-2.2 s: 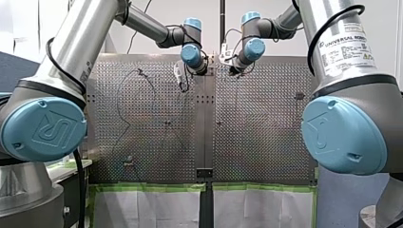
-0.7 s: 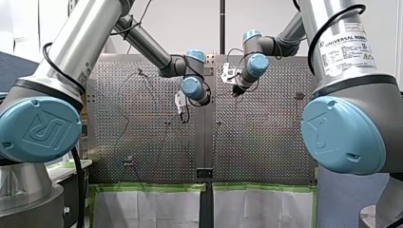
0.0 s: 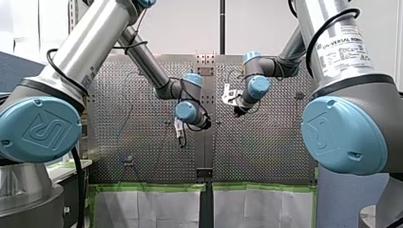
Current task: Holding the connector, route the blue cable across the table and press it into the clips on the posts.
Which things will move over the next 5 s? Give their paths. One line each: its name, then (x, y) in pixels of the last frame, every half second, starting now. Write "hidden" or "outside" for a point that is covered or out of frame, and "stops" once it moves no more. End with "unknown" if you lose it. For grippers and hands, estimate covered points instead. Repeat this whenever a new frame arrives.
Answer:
robot's right gripper: (237, 112) (239, 121) (243, 123) (247, 122) (249, 123) (249, 122) (250, 121) (252, 121) stops

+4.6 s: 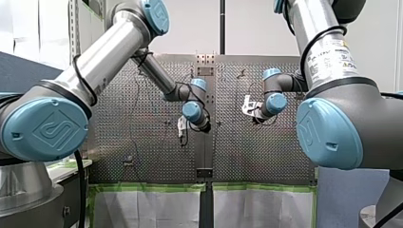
robot's left gripper: (208, 126) (217, 123) (228, 120) (234, 111) (239, 120) (240, 121) (239, 131) (238, 132) (237, 128) (238, 120) (237, 117)
robot's right gripper: (255, 120) (255, 120) (257, 120) (259, 114) stops

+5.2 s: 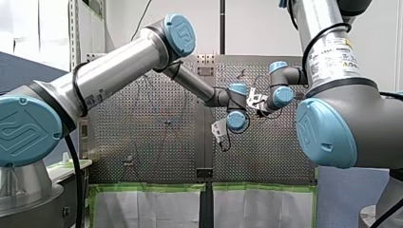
robot's left gripper: (238, 122) (238, 122) (238, 121) (236, 104) (236, 88) (236, 79) (234, 74) (233, 79) (231, 81) (234, 86) (236, 82)
robot's right gripper: (259, 113) (258, 112) (258, 108) (258, 94) (259, 75) (259, 69) (262, 64) (265, 69) stops

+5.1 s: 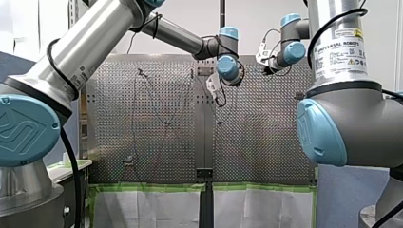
robot's left gripper: (237, 79) (239, 64) (225, 53) (226, 68) (226, 85) (221, 94) (212, 115) (205, 140) (196, 152) (193, 154) (193, 154)

